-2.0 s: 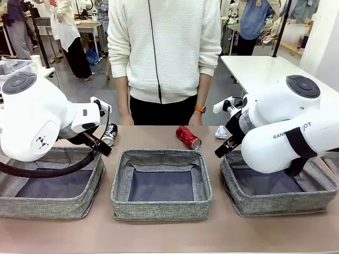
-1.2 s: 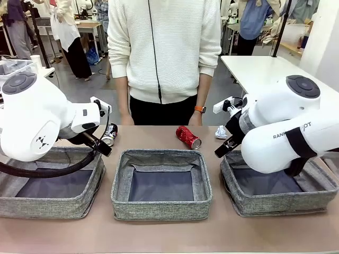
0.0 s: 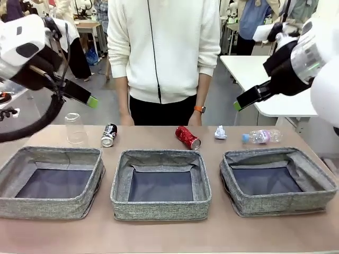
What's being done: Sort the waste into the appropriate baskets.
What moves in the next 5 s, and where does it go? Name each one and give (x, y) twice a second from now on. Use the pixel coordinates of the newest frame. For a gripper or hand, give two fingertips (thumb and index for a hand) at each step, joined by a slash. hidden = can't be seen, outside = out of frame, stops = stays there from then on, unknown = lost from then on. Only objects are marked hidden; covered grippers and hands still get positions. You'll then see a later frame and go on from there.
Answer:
hand on the right: (189, 131)/(192, 138) (189, 131)/(192, 138) (188, 131)/(192, 138) (187, 122)/(188, 126) (188, 109)/(186, 114) (184, 103)/(188, 113) (180, 104)/(188, 117) stops
robot's left gripper: (95, 103)/(76, 94) (19, 83)/(31, 99) outside/(2, 109) outside stops
robot's right gripper: (262, 99)/(237, 106) (299, 105)/(298, 83) (331, 119)/outside (336, 114)/outside (335, 116)/outside (336, 116)/outside (336, 116)/outside (324, 118)/(332, 91) (238, 114)/(221, 113) (239, 115)/(220, 120) (234, 123)/(212, 127)

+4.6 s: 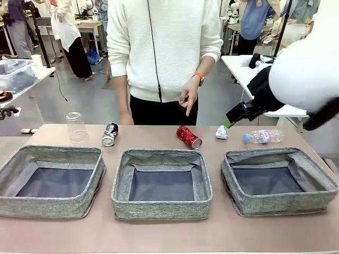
crushed red can: (188, 138) (188, 138) (188, 138) (188, 138) (188, 138) (189, 137) (191, 136) (192, 135) (201, 135) (216, 136) (230, 136)
hand on the left: (132, 129)/(129, 136) (132, 129)/(129, 136) (132, 130)/(128, 136) (132, 130)/(128, 137) (132, 130)/(128, 137) (132, 130)/(128, 137) (131, 130)/(128, 137) (131, 130)/(128, 137) (129, 130)/(125, 137) (125, 130)/(121, 137) (121, 130)/(117, 138)
hand on the right: (180, 103)/(187, 116) (180, 103)/(187, 116) (180, 103)/(187, 116) (179, 103)/(186, 116) (179, 103)/(186, 116) (178, 103)/(185, 116) (178, 103)/(185, 116) (178, 103)/(185, 116) (179, 109)/(185, 121) (181, 118)/(186, 128) (183, 127)/(186, 135)
robot's right gripper: (246, 118)/(225, 123) (228, 123)/(206, 127) (204, 123)/(185, 126) (197, 135)/(179, 138) (197, 136)/(179, 138) (189, 138)/(187, 139) (192, 138)/(186, 139) (190, 140)/(189, 140) (200, 137)/(199, 137) (245, 133)/(244, 133) (246, 142)/(245, 142)

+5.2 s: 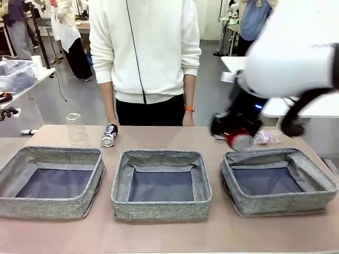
crushed red can: (236, 137) (204, 102) (173, 67) (161, 51) (162, 49) (162, 49) (162, 49) (162, 49) (162, 49) (151, 57) (107, 94)
hand on the left: (119, 130)/(115, 138) (125, 131)/(121, 138) (131, 131)/(127, 138) (133, 131)/(130, 138) (133, 131)/(130, 138) (133, 131)/(130, 138) (133, 131)/(130, 138) (119, 126)/(107, 134) (105, 121)/(84, 130) (97, 117)/(70, 128) (96, 117)/(69, 128)
hand on the right: (183, 130)/(186, 138) (188, 131)/(191, 138) (192, 131)/(195, 138) (193, 131)/(196, 139) (191, 132)/(194, 139) stops
robot's right gripper: (229, 143)/(227, 143) (164, 102)/(162, 101) (161, 77)/(159, 77) (166, 67)/(164, 67) (165, 69)/(163, 69) (165, 69)/(163, 69) (165, 69)/(163, 69) (165, 69)/(163, 69) (165, 69)/(163, 69) (165, 69)/(163, 69) (104, 102)/(102, 102)

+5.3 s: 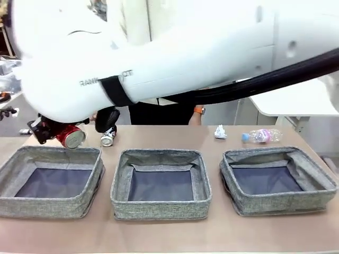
crushed red can: (65, 132) (42, 145) (37, 151) (44, 154) (60, 181) (61, 184) stops
hand on the left: (95, 117)/(69, 128) outside outside outside outside outside outside (126, 128)/(122, 135) (122, 129)/(118, 137) (129, 129)/(125, 136) (139, 129)/(135, 136)
robot's right gripper: (65, 136)/(64, 136) (46, 140)/(44, 141) (45, 157)/(39, 161) (50, 149)/(36, 158) (58, 147)/(34, 162) (60, 147)/(34, 163) (117, 154)/(91, 167) (164, 167)/(135, 176) (155, 155)/(127, 159) (192, 116)/(181, 95) (271, 123)/(280, 94)

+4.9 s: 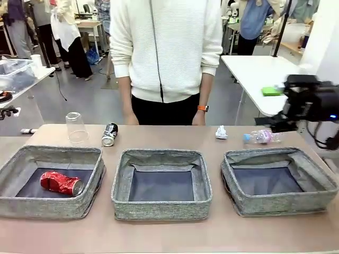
hand on the left: (138, 129)/(134, 136) (142, 129)/(139, 136) (138, 129)/(134, 136) (136, 129)/(131, 136) (124, 117)/(113, 124) (111, 103)/(91, 108) (108, 101)/(85, 106) stops
robot's left gripper: outside outside/(8, 125) outside/(8, 141) outside/(8, 139) outside/(8, 139) outside/(8, 139) outside/(8, 139) (1, 99)/(12, 111) (8, 86)/(16, 90) (24, 101)/(27, 97) (41, 118)/(44, 110)
robot's right gripper: (256, 121)/(263, 92) (301, 132)/(311, 104) (298, 134)/(307, 107) stops

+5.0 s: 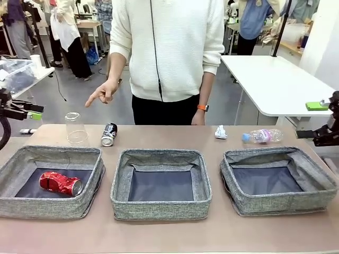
clear plastic cup: (76, 129) (76, 129) (77, 129) (79, 129) (79, 129) (80, 129) (82, 129) (81, 127) (66, 119) (24, 95) (43, 111)
hand on the left: (108, 99)/(86, 106) (109, 100)/(87, 108) (109, 100)/(88, 108) (109, 101)/(88, 108) (109, 101)/(88, 108) (109, 101)/(89, 108) (108, 101)/(87, 109) (108, 102)/(87, 110) (110, 106)/(94, 112) (115, 123)/(107, 127) (118, 126)/(112, 133)
hand on the right: (192, 129)/(195, 136) (192, 130)/(195, 137) (192, 130)/(195, 137) (192, 130)/(195, 137) (192, 130)/(195, 137) (191, 129)/(195, 136) (191, 129)/(194, 136) (190, 129)/(194, 136) (187, 129)/(190, 136) (181, 128)/(184, 135) (178, 128)/(182, 135)
robot's left gripper: (41, 118)/(44, 110) (45, 125)/(49, 115) (59, 134)/(64, 123) (71, 132)/(73, 122) (81, 127)/(81, 118) (84, 133)/(84, 124) (86, 132)/(86, 127) (85, 130)/(85, 127) (78, 125)/(78, 123) (27, 92)/(26, 93) (53, 119)/(51, 120)

